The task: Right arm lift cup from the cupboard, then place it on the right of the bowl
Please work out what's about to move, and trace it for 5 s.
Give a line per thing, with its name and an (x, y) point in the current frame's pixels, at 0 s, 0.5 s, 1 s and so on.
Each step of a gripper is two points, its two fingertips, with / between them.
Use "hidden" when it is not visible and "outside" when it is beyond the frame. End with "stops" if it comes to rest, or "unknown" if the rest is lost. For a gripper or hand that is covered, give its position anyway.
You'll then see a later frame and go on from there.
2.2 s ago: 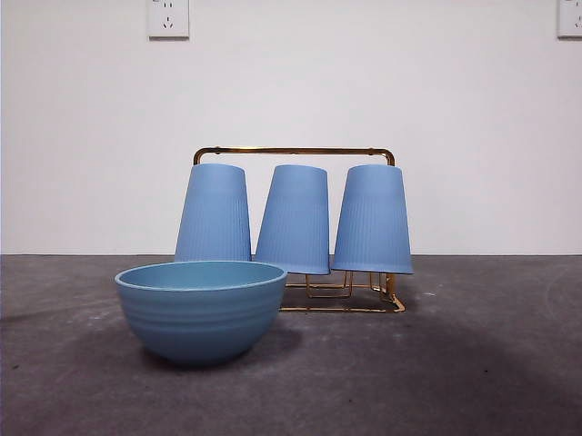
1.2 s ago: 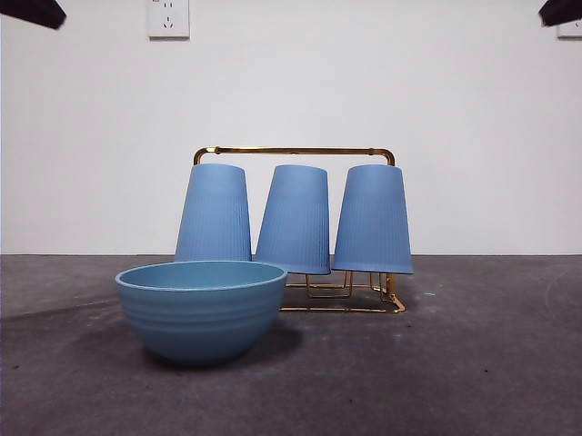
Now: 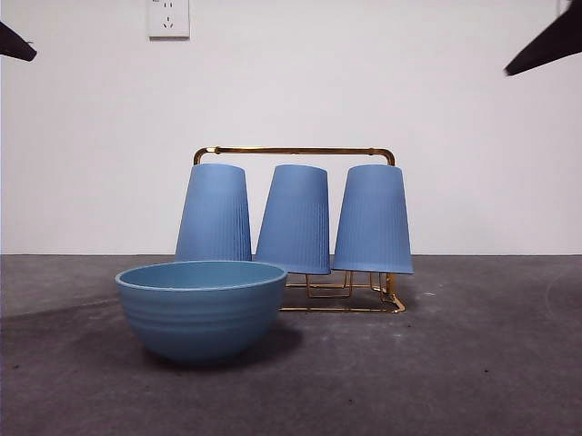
blue ribbed cup: (373, 221) (373, 221) (373, 221) (373, 221) (365, 194) (355, 142) (366, 45) (389, 36) (373, 86) (353, 136) (332, 144)
left gripper: (35, 53)/(31, 60) (29, 52)/(24, 59) (37, 50)/(32, 57) (37, 50)/(32, 57) (38, 50)/(33, 57) (40, 49)/(35, 56) (51, 46)/(45, 52) (115, 23)/(114, 39) (147, 0)/(161, 97) (214, 42)/(203, 162) (262, 77)/(242, 192)
right gripper: (514, 0)/(505, 72) (352, 110)/(430, 141) (334, 171)/(408, 189) (344, 192)/(404, 203) (341, 167)/(396, 174) (334, 111)/(387, 123) (348, 4)/(407, 23) (380, 0)/(451, 8) (389, 17)/(443, 82) (368, 61)/(417, 139) (351, 75)/(392, 152)

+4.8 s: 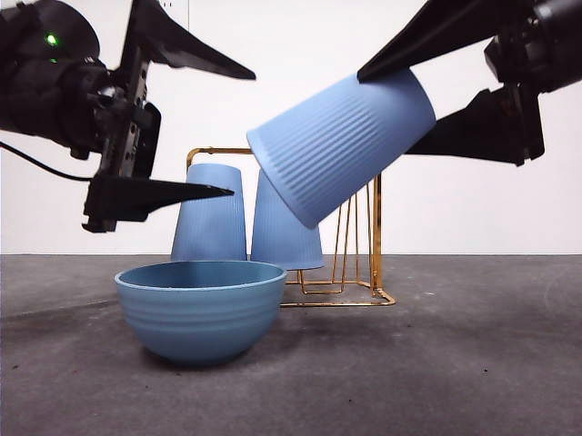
blue ribbed cup: (340, 145) (318, 141) (309, 141) (295, 160) (343, 133) (363, 154) (356, 213) (357, 264) (353, 278) stops
left gripper: (256, 77)/(234, 193) (273, 76)/(255, 189) (272, 98)/(255, 127) (276, 108)/(261, 121) (326, 77)/(313, 85) (372, 92)/(360, 99) (391, 156)/(377, 158) (403, 222)/(390, 219) (417, 242)/(376, 236) (424, 177)/(340, 178) (308, 58)/(211, 65)
right gripper: (358, 77)/(400, 153) (338, 72)/(379, 151) (333, 72)/(376, 157) (339, 60)/(380, 160) (421, 19)/(467, 135) (498, 2)/(536, 88) (531, 0)/(543, 36) (546, 0)/(560, 34) stops

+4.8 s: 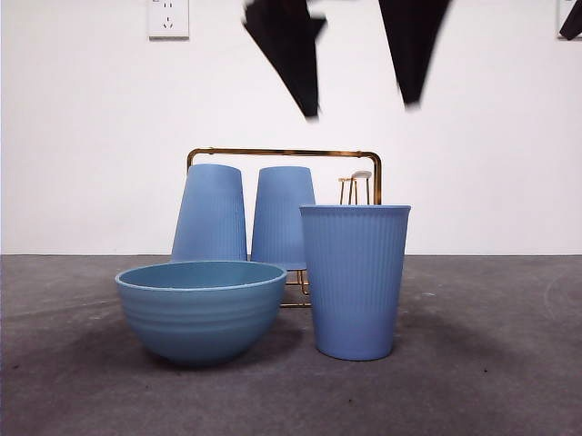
left gripper: (411, 107)/(312, 119) (186, 0)/(91, 0) outside outside outside outside outside outside outside outside outside
right gripper: (547, 0)/(562, 35) (547, 0)/(561, 30) (546, 0)/(556, 9) outside outside outside outside outside outside outside outside

